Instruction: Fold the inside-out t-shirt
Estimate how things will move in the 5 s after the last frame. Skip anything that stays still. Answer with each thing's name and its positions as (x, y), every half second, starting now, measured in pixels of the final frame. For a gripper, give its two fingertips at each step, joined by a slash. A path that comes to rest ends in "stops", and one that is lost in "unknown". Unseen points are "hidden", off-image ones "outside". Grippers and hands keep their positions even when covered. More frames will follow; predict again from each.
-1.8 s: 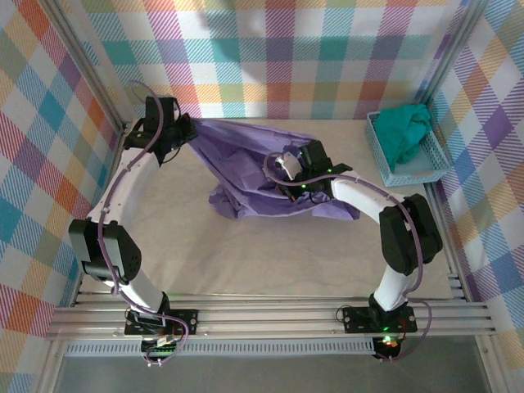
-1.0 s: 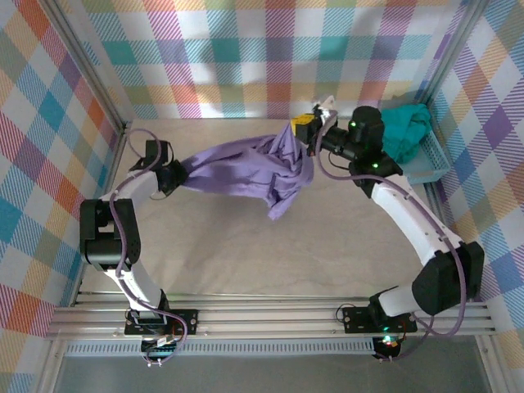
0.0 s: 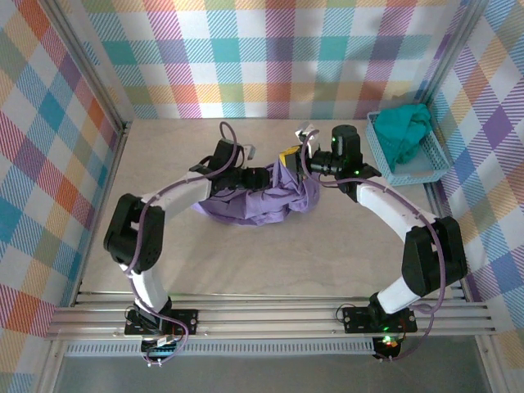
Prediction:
purple t-shirt: (262, 196) (258, 184) (265, 177) (278, 173) (292, 169) (299, 188) (297, 209) (297, 209) (296, 193) (264, 166) (264, 171)
robot's left gripper: (252, 179)/(267, 179) (233, 161)/(233, 161) (216, 179)/(224, 174) (253, 205)/(266, 208) (268, 209)/(269, 209) (262, 219)/(274, 228) (261, 190)/(278, 196) (278, 184)/(289, 187) (267, 152)/(267, 152) (230, 122)/(230, 122) (236, 116)/(236, 116)
robot's right gripper: (280, 156)/(281, 156) (309, 137)/(309, 137) (304, 170)/(304, 169) (306, 157)/(306, 157) (311, 109)/(311, 109) (303, 128)/(304, 128) (321, 191)/(322, 191) (325, 189)/(325, 189) (327, 165)/(327, 165) (322, 145)/(322, 145) (313, 140)/(314, 139)

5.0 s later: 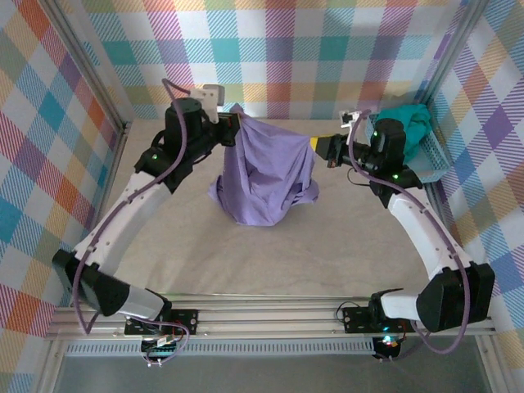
purple t-shirt: (264, 171) (306, 195) (306, 218) (307, 220) (308, 216) (306, 209) (283, 205) stops
robot's left gripper: (236, 116)/(236, 116) (279, 212)/(279, 212) (273, 215)/(284, 221) (286, 218)/(299, 226) (279, 238)/(290, 247) (268, 206)/(268, 206) (224, 202)/(240, 202) (242, 203)/(258, 206) (254, 192)/(255, 192) (252, 184)/(252, 184) (243, 184)/(243, 184)
robot's right gripper: (313, 140)/(313, 140) (327, 139)/(328, 139) (334, 207)/(334, 207) (339, 211)/(340, 211) (337, 209)/(338, 210) (340, 164)/(340, 164) (285, 153)/(286, 153) (280, 153)/(281, 153) (281, 141)/(292, 139) (272, 213)/(282, 203) (284, 207)/(285, 206)

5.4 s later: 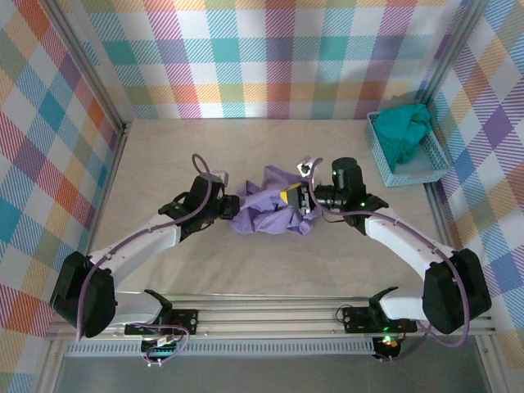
robot's left gripper: (225, 202)/(236, 202) (248, 206)/(263, 214) (275, 202)/(276, 203) (275, 201)/(275, 201) (269, 198)/(270, 198) (268, 197)/(269, 197) (264, 193)/(264, 193) (258, 193)/(258, 193) (219, 196)/(237, 195) (247, 196)/(262, 199) (258, 185)/(258, 185)
robot's right gripper: (282, 193)/(283, 193) (281, 197)/(281, 197) (288, 198)/(289, 198) (300, 199)/(311, 194) (277, 225)/(282, 220) (268, 218)/(271, 215) (270, 214)/(270, 214) (272, 207)/(273, 206) (260, 191)/(261, 191) (255, 181)/(255, 181) (274, 184)/(280, 182)

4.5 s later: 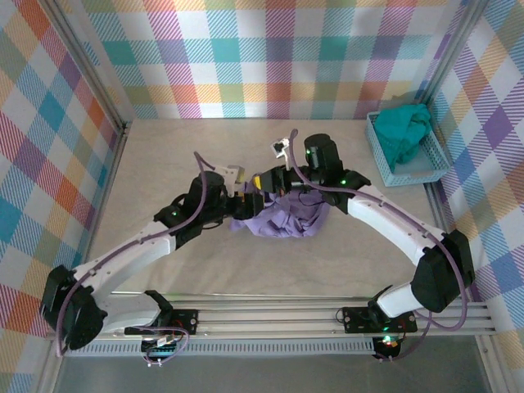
robot's left gripper: (247, 197)/(262, 199) (258, 185)/(258, 185) (259, 187)/(259, 187) (253, 190)/(253, 190) (248, 191)/(248, 191) (253, 190)/(254, 190) (255, 192)/(255, 192) (248, 193)/(252, 194) (222, 195)/(235, 197) (250, 210)/(256, 213) (254, 204)/(261, 207)
robot's right gripper: (255, 181)/(255, 181) (273, 183)/(279, 181) (271, 197)/(278, 195) (281, 196)/(281, 195) (283, 205)/(283, 204) (287, 212)/(289, 210) (277, 209)/(285, 196) (265, 202)/(265, 202) stops

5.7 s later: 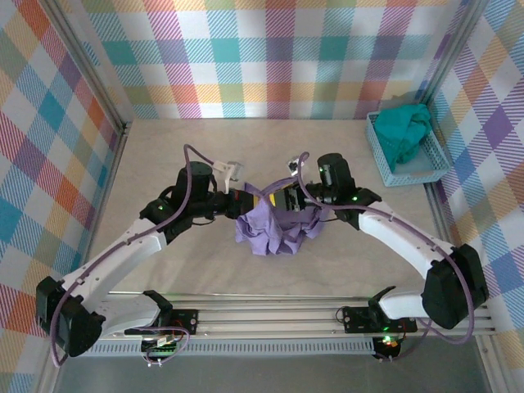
robot's left gripper: (257, 200)/(257, 200) (267, 194)/(267, 194) (243, 186)/(250, 187) (236, 198)/(248, 199) (256, 202)/(256, 202) (262, 203)/(262, 203) (263, 197)/(263, 197) (263, 197)/(263, 197) (248, 188)/(248, 188) (236, 197)/(245, 196) (260, 209)/(267, 212)
robot's right gripper: (270, 197)/(276, 194) (268, 215)/(278, 203) (266, 205)/(267, 205) (265, 199)/(265, 198) (286, 195)/(286, 195) (294, 199)/(301, 194) (283, 226)/(289, 220) (281, 215)/(286, 212) (285, 204)/(285, 203) stops

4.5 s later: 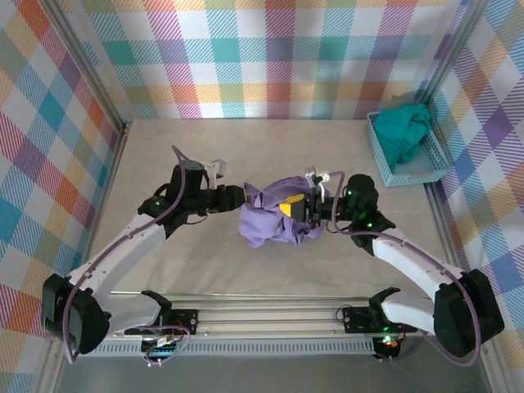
robot's left gripper: (237, 197)/(245, 196) (259, 209)/(266, 212) (270, 199)/(275, 201) (270, 190)/(270, 190) (269, 196)/(269, 196) (270, 193)/(270, 193) (266, 187)/(266, 187) (247, 186)/(250, 186) (253, 206)/(261, 208) (284, 228)/(289, 232) (271, 207)/(276, 213)
robot's right gripper: (282, 205)/(282, 205) (282, 202)/(282, 202) (282, 203)/(282, 203) (284, 199)/(288, 196) (273, 225)/(280, 213) (250, 224)/(265, 214) (263, 212)/(265, 211) (274, 207)/(275, 207) (278, 204)/(279, 204) (287, 193)/(288, 193) (287, 203)/(287, 202)

